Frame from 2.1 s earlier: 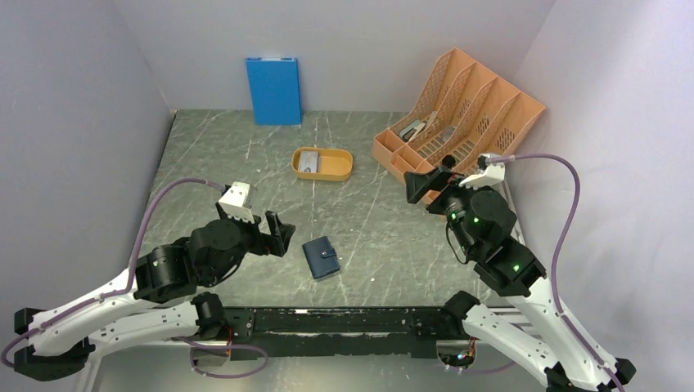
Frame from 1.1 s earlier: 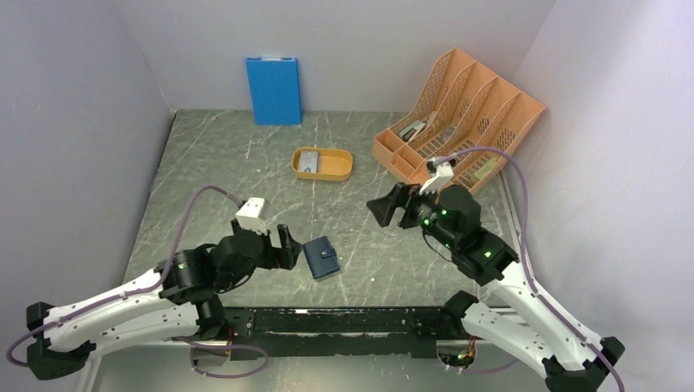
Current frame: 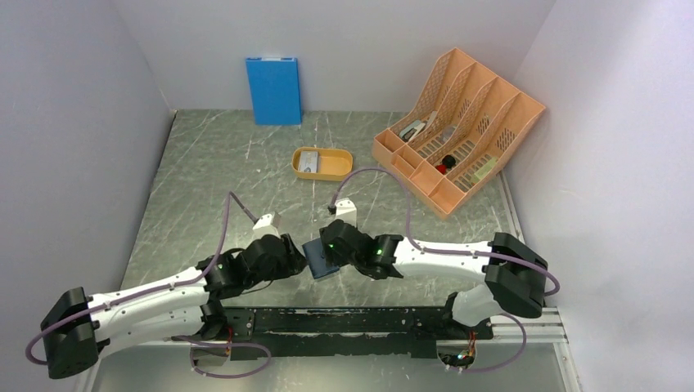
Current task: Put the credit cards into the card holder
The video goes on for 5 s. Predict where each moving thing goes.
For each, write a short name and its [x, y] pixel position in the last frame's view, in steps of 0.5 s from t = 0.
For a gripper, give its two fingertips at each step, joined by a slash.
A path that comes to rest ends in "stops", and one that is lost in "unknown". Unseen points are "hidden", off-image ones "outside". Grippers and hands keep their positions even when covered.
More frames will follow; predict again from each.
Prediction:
robot's left gripper: [296, 262]/[307, 260] [308, 250]/[308, 250] [312, 250]/[312, 249] [313, 250]/[314, 250] [315, 249]/[315, 249] [318, 249]/[318, 249] [319, 247]/[319, 247] [304, 256]/[322, 250] [307, 254]/[326, 249] [311, 252]/[329, 248] [319, 254]/[323, 253]
robot's right gripper: [324, 252]/[339, 247] [319, 254]/[331, 249] [318, 255]/[328, 251] [321, 253]/[329, 250] [325, 250]/[326, 250] [332, 251]/[332, 251] [352, 251]/[352, 251] [343, 247]/[343, 247] [337, 247]/[337, 247] [337, 246]/[337, 246] [343, 250]/[343, 250]

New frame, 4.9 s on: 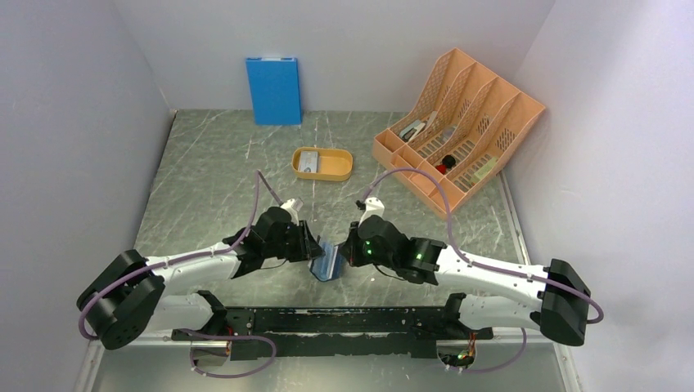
robot's right gripper: [341, 249]/[341, 249] [360, 262]/[369, 261] [332, 255]/[343, 254] [326, 267]/[335, 267] [327, 266]/[334, 265] [331, 265]/[337, 264] [332, 263]/[338, 263] [330, 264]/[340, 263] [320, 258]/[337, 256] [315, 264]/[333, 261] [331, 264]/[342, 263]

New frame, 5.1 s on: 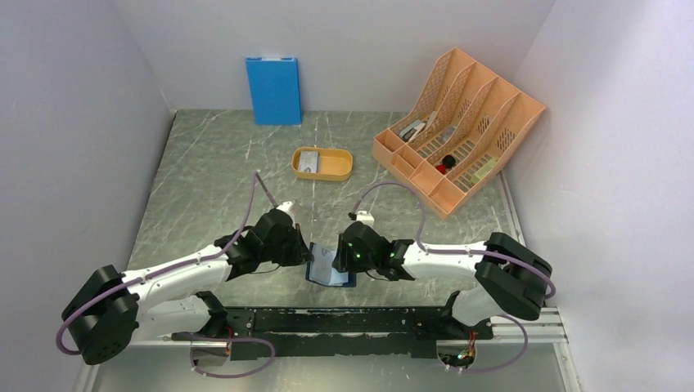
robot's left gripper: [312, 257]/[312, 257] [307, 262]/[307, 262] [294, 246]/[313, 246] [308, 258]/[324, 259] [312, 256]/[329, 256] [316, 260]/[332, 260] [322, 263]/[330, 263] [320, 265]/[321, 265] [318, 264]/[323, 264] [323, 261]/[333, 262] [319, 263]/[331, 264]

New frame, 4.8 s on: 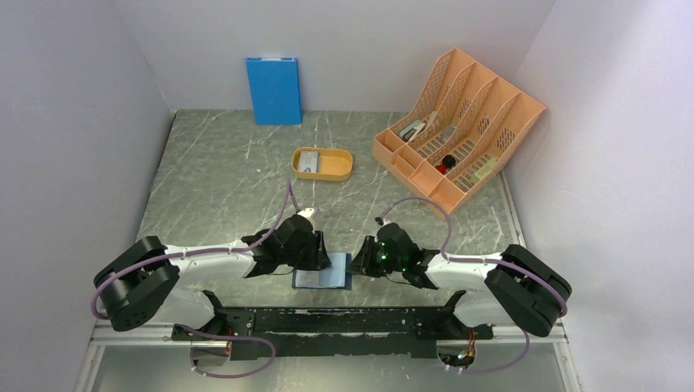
dark blue card holder: [322, 271] [321, 270] [324, 268] [326, 267] [326, 267] [326, 267] [325, 267] [318, 269] [313, 270] [309, 271] [305, 272]
robot's left gripper: [320, 263]/[330, 264] [319, 263]/[332, 264] [325, 262]/[327, 262] [327, 261]/[328, 261] [327, 261]/[328, 261] [327, 261]/[328, 261] [326, 261]/[328, 261] [313, 262]/[327, 263] [307, 259]/[323, 260] [300, 254]/[316, 254] [294, 261]/[312, 262]
robot's right gripper: [347, 268]/[350, 269] [343, 265]/[349, 267] [342, 265]/[348, 266] [345, 259]/[352, 260] [343, 257]/[350, 258] [343, 260]/[351, 260] [338, 261]/[348, 261] [334, 262]/[345, 262] [325, 262]/[337, 262] [316, 261]/[328, 259] [314, 267]/[328, 265]

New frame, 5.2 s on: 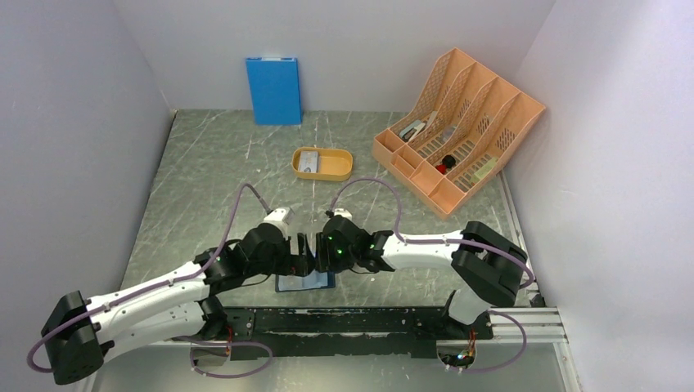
robot's left gripper: [291, 260]/[317, 263] [291, 261]/[318, 268] [284, 264]/[311, 270] [285, 274]/[312, 283] [280, 271]/[306, 276] [275, 275]/[290, 275] [268, 272]/[290, 270] [268, 274]/[294, 267] [285, 271]/[310, 265] [264, 244]/[292, 237] [253, 246]/[283, 240]
robot's right gripper: [313, 267]/[327, 265] [312, 269]/[327, 267] [308, 267]/[323, 266] [308, 264]/[322, 264] [308, 265]/[322, 265] [316, 267]/[330, 267] [326, 265]/[340, 265] [334, 253]/[348, 253] [342, 233]/[356, 236] [326, 168]/[342, 171] [318, 154]/[334, 154]

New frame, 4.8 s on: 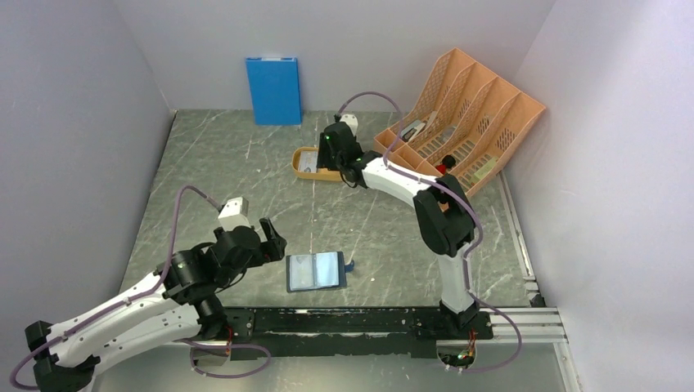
yellow oval tray: [322, 164] [322, 164] [322, 164] [325, 169] [333, 185] [343, 202] [347, 209] [347, 209] [345, 208] [342, 212] [341, 216]
grey credit cards: [308, 162] [308, 162] [308, 162] [312, 165] [321, 178] [332, 192] [337, 198] [337, 198] [334, 198] [329, 206] [325, 214]
robot's right gripper: [320, 158]/[336, 160] [318, 156]/[330, 156] [329, 164]/[334, 165] [333, 174]/[338, 174] [339, 197]/[344, 196] [350, 223]/[356, 222] [348, 191]/[363, 193] [366, 219]/[383, 226] [369, 223]/[377, 226] [368, 218]/[371, 219] [371, 214]/[382, 214]

